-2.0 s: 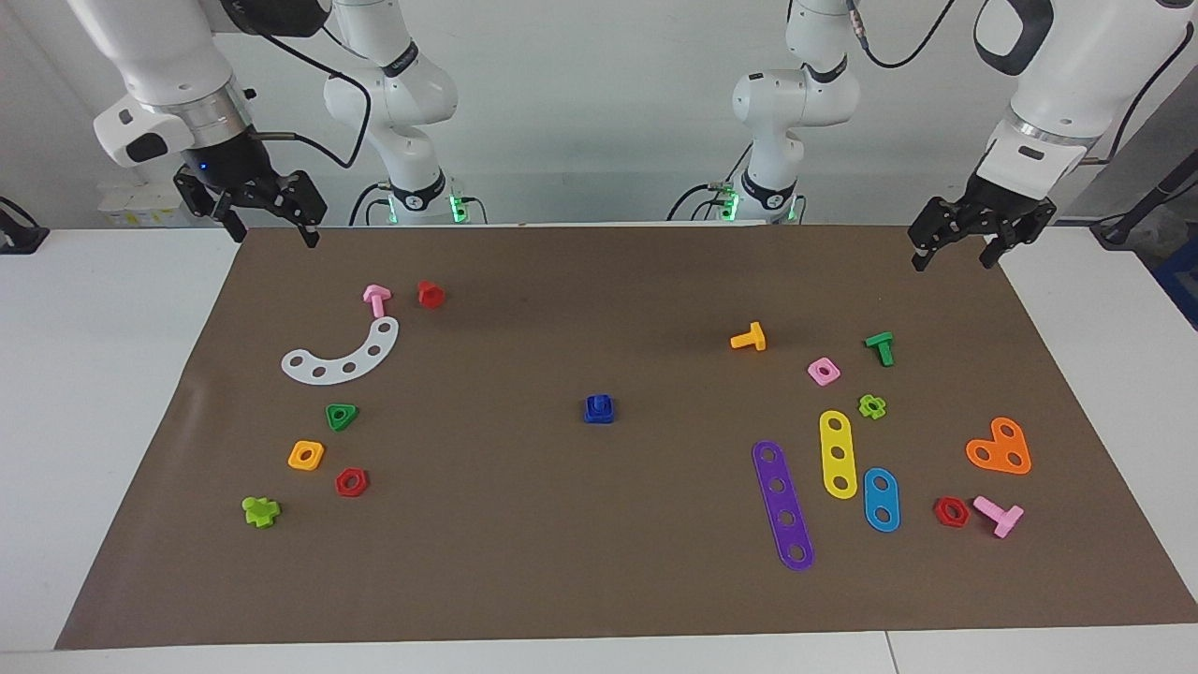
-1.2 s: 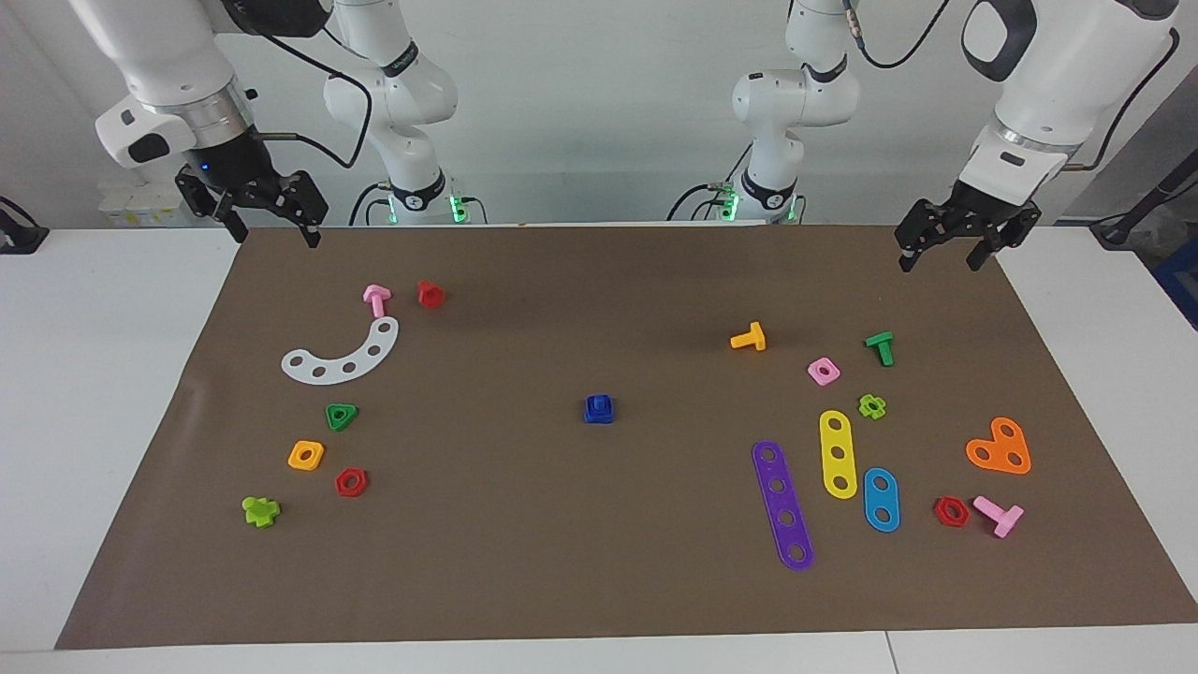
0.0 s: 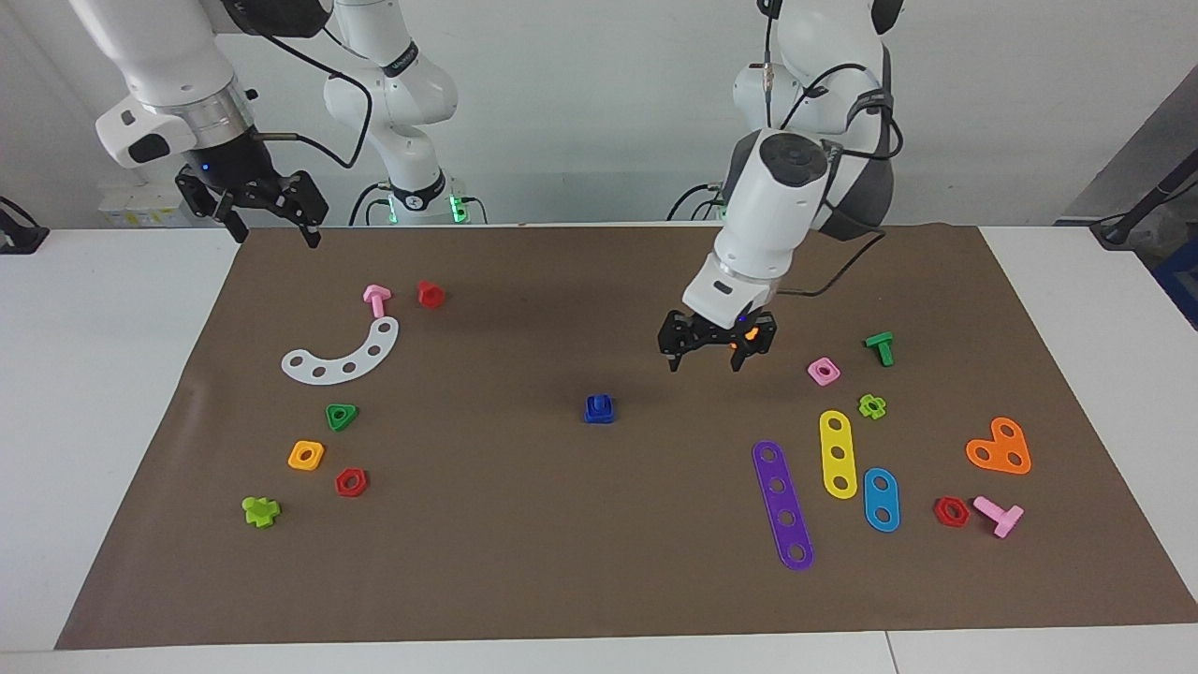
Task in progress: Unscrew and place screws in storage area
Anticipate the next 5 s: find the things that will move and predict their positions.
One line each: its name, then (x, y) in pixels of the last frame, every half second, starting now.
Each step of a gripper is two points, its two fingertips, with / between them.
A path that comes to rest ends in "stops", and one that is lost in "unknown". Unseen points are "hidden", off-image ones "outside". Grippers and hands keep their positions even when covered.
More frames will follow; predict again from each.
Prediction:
blue square nut: (599, 404) (599, 404) (599, 404) (599, 404) (599, 404) (599, 404) (599, 404) (601, 404) (598, 400) (630, 404) (724, 398)
robot's left gripper: (677, 368)/(734, 367) (599, 399)/(650, 402) (581, 402)/(627, 406) (579, 405)/(621, 410) (581, 407)/(620, 409) (581, 406)/(616, 406) (583, 406)/(614, 404) (586, 406)/(610, 405) (583, 403)/(607, 400) (625, 405)/(650, 398) (751, 398)/(775, 393)

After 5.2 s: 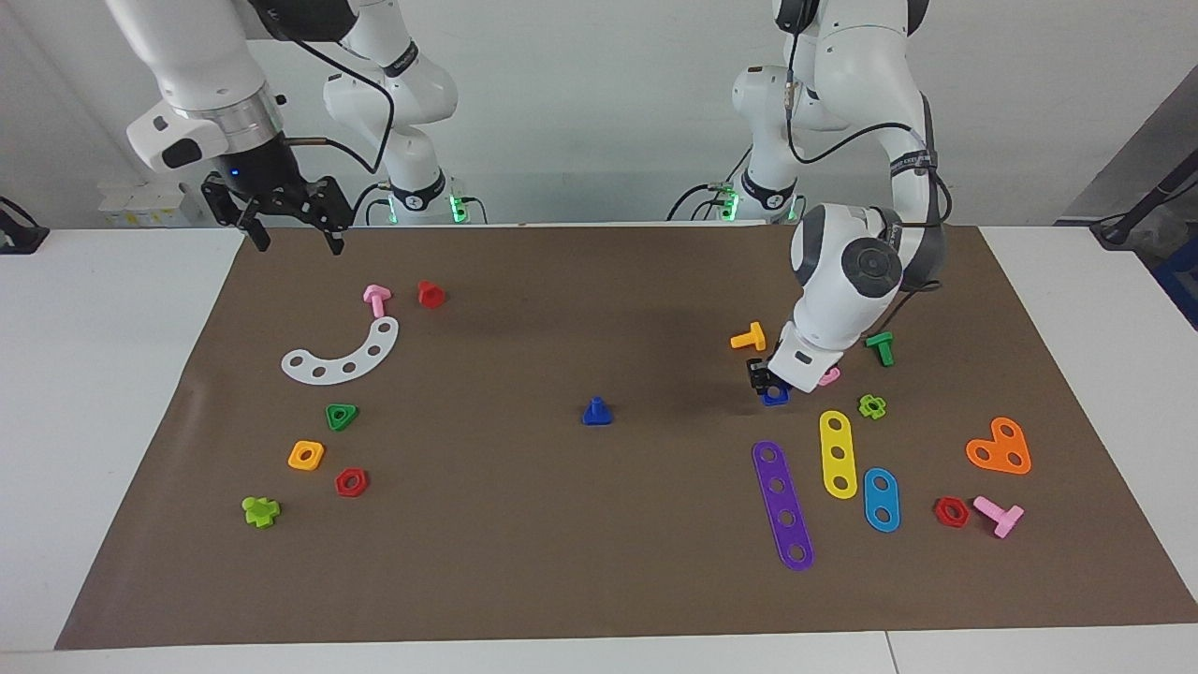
blue triangular-head screw: (597, 412) (597, 412) (597, 412) (597, 412) (597, 412) (597, 412) (597, 412) (577, 410) (488, 405) (407, 408) (382, 413)
robot's left gripper: (761, 389)/(785, 386) (748, 391)/(783, 388) (837, 394)/(888, 388) (921, 331)/(977, 328) (924, 290)/(985, 289) (901, 291)/(963, 289) (909, 291)/(973, 288) stops
robot's right gripper: (275, 247)/(344, 250) (442, 319)/(506, 322) (553, 391)/(611, 390) (580, 416)/(626, 413) (581, 408)/(621, 404) (583, 405)/(615, 401) (586, 406)/(609, 404) (581, 408)/(591, 407) (443, 396)/(454, 395) (365, 403)/(376, 403) (377, 405)/(387, 404)

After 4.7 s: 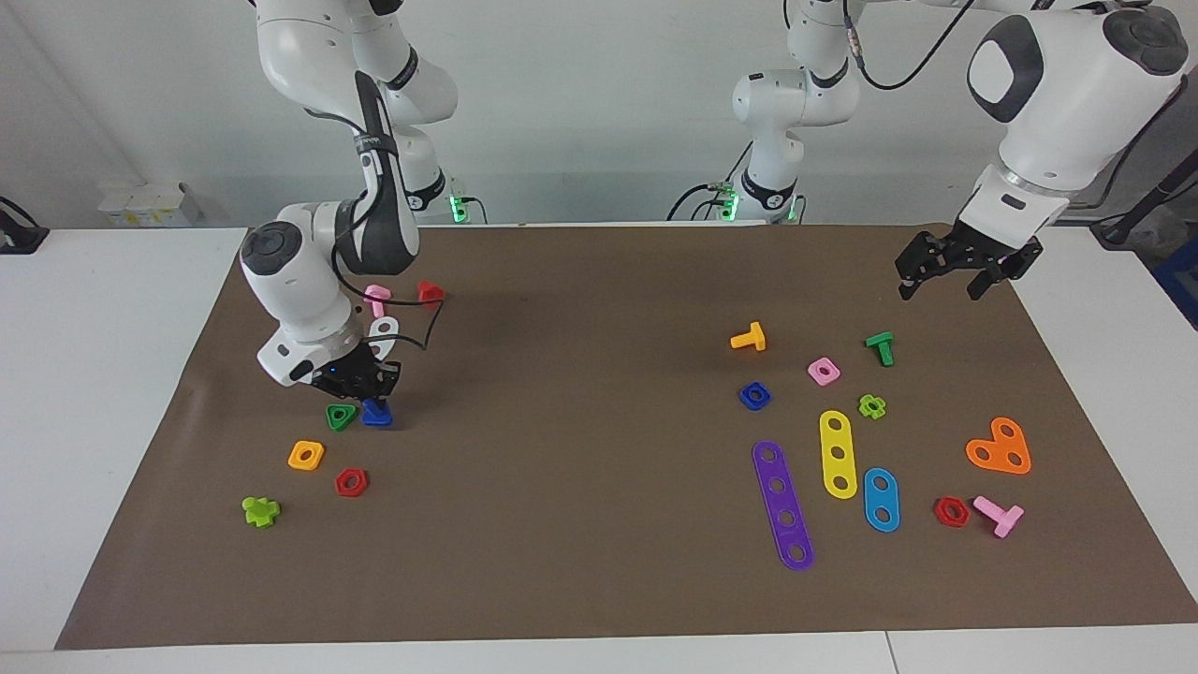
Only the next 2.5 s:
robot's right gripper: (373, 405)/(383, 405) (371, 407)/(393, 405) (311, 382)/(372, 378) (225, 284)/(295, 289) (211, 244)/(283, 252) (227, 244)/(298, 250)

